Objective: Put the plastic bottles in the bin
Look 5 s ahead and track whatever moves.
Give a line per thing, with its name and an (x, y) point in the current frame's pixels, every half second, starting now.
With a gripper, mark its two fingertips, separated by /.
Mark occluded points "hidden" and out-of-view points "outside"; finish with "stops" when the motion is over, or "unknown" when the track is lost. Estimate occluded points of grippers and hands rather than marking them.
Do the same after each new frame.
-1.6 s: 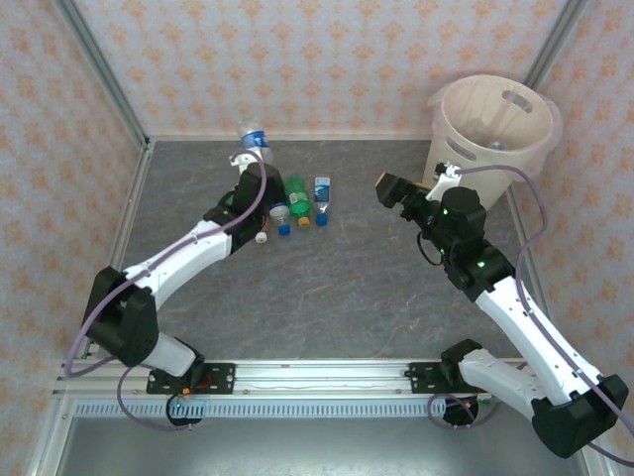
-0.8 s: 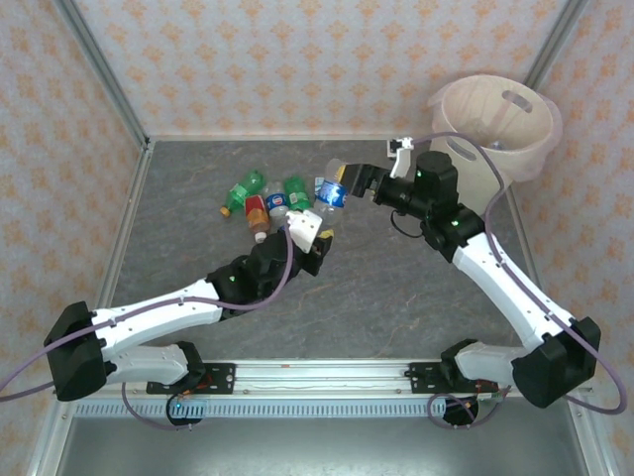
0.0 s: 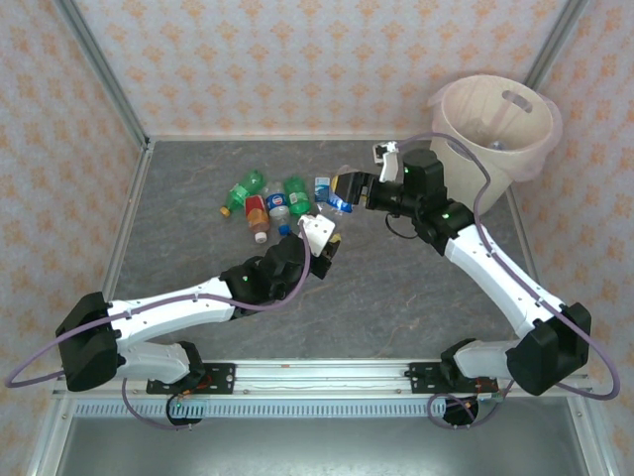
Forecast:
clear bottle with blue label: (339, 196) (388, 163) (437, 130) (476, 108) (471, 126) hidden hidden hidden hidden hidden hidden
robot's left gripper: (326, 228)/(335, 234) (318, 222)/(344, 239) (282, 220)/(319, 235) (273, 233)/(308, 244) (266, 238)/(300, 247) (265, 240)/(301, 247) (260, 230)/(296, 229) (242, 230)/(274, 219) (246, 234)/(267, 224) (250, 240)/(268, 233) (255, 237)/(263, 234)
robot's right gripper: (333, 183)/(350, 186) (339, 184)/(353, 186) (411, 121)/(426, 130) (505, 73)/(519, 91) (494, 68)/(520, 91) (474, 85)/(507, 110) (442, 107)/(477, 130) (412, 145)/(447, 160) (404, 155)/(439, 167) stops

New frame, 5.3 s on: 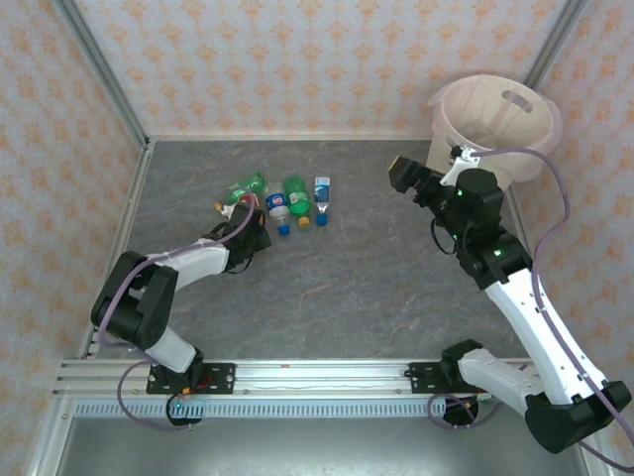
amber bottle with red label: (250, 212) (281, 207) (306, 219) (316, 227) (323, 219) (369, 172) (466, 97) hidden hidden (474, 129) (474, 129)
robot's left gripper: (253, 237)/(261, 234) (276, 233)/(284, 233) (304, 246)/(312, 250) (308, 250)/(316, 255) (305, 247)/(321, 256) (273, 234)/(306, 247) (269, 244)/(301, 254) (267, 244)/(298, 253) (262, 248)/(292, 256) stops
robot's right gripper: (399, 160)/(431, 172) (381, 172)/(408, 183) (338, 201)/(359, 205) (310, 220)/(331, 221) (313, 217)/(328, 218) (366, 161)/(381, 167) (466, 88)/(486, 102) (508, 62)/(526, 77) (499, 62)/(517, 77) (484, 65)/(516, 91) (467, 48)/(503, 74)

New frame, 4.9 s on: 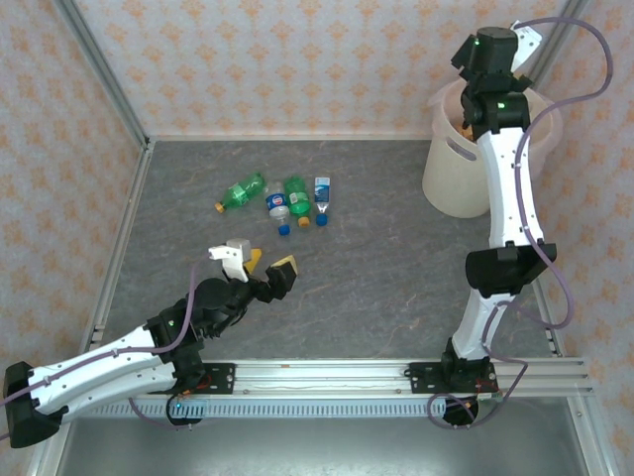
robot's left gripper: (260, 251)/(291, 257) (254, 251)/(288, 253) (225, 235)/(260, 227) (216, 220)/(251, 208) (208, 198)/(238, 186) (217, 198)/(244, 185) (224, 202)/(250, 190) (222, 203)/(249, 193) (226, 211)/(251, 204) (227, 207)/(248, 201) (231, 206)/(248, 202)
robot's right gripper: (476, 49)/(511, 76) (425, 79)/(465, 100) (400, 152)/(435, 165) (363, 204)/(389, 209) (360, 219)/(382, 221) stops

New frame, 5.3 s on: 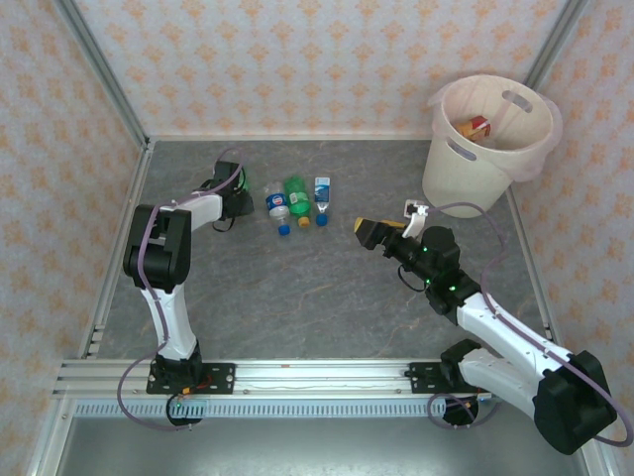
green bottle with yellow cap: (239, 185) (243, 168) (263, 169) (304, 199) (328, 219) (334, 222) (346, 211) (397, 166) (477, 112) (503, 104) (467, 120)
robot's left gripper: (236, 206)/(244, 204) (240, 192)/(248, 190) (261, 196)/(269, 196) (298, 228)/(306, 231) (317, 247)/(325, 252) (320, 247)/(328, 252) (307, 238)/(339, 256) (292, 241)/(324, 256) (289, 248)/(319, 262) (280, 249)/(309, 261) (275, 252)/(306, 260)
robot's right gripper: (359, 220)/(381, 223) (359, 220)/(381, 223) (371, 212)/(394, 218) (365, 198)/(387, 199) (330, 205)/(349, 202) (321, 217)/(336, 215) (330, 209)/(342, 209) (386, 160)/(400, 166) (486, 100)/(499, 115) (518, 80)/(531, 100) (497, 76)/(523, 108)

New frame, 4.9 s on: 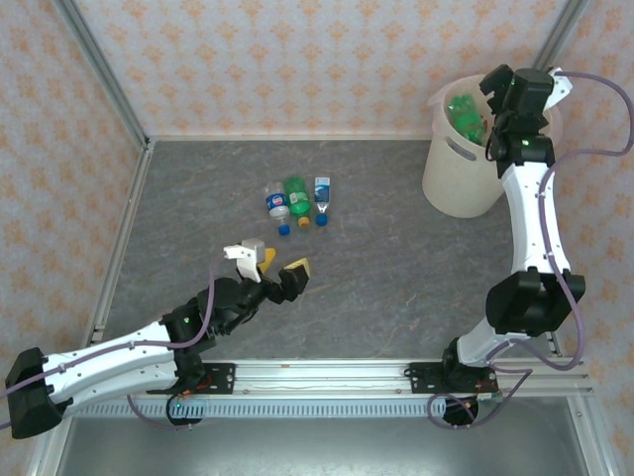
clear Pepsi bottle: (277, 206) (277, 206) (277, 206) (277, 206) (277, 206) (277, 206) (277, 206) (274, 204) (261, 197) (288, 201) (313, 216)
robot's left gripper: (275, 251)/(305, 260) (279, 255)/(311, 262) (271, 254)/(304, 256) (265, 243)/(292, 238) (266, 235)/(286, 228) (273, 233)/(290, 227) (273, 235)/(289, 229) (275, 233)/(283, 230) (263, 229)/(270, 227) (283, 233)/(290, 233) (301, 250)/(308, 253)
robot's right gripper: (502, 77)/(527, 110) (480, 73)/(507, 103) (448, 101)/(477, 126) (401, 157)/(429, 172) (365, 204)/(392, 209) (371, 217)/(395, 221) (373, 216)/(397, 220) (373, 215)/(397, 220) (373, 215)/(397, 219) (353, 210)/(374, 211) (313, 220)/(330, 218)

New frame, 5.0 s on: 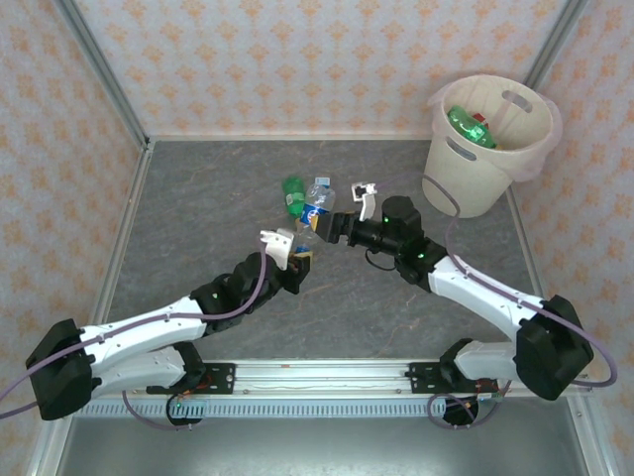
clear Pepsi bottle: (313, 216) (335, 193) (356, 169) (377, 146) (479, 99) (509, 96) (502, 113) hidden hidden hidden (505, 127)
robot's left gripper: (301, 250)/(308, 253) (304, 254)/(311, 258) (291, 253)/(318, 265) (273, 248)/(305, 260) (273, 256)/(302, 268) (267, 256)/(294, 267) (265, 258)/(293, 268) (264, 261)/(293, 269) (255, 262)/(286, 261) (265, 255)/(297, 249) (284, 234)/(307, 228)
robot's right gripper: (313, 220)/(330, 218) (308, 223)/(322, 222) (312, 219)/(323, 219) (369, 140)/(384, 147) (484, 80)/(499, 96) (520, 69)/(534, 88) (509, 65)/(535, 96) (493, 65)/(521, 96) (446, 110)/(476, 135) (387, 167)/(418, 177) (363, 216)/(390, 221)

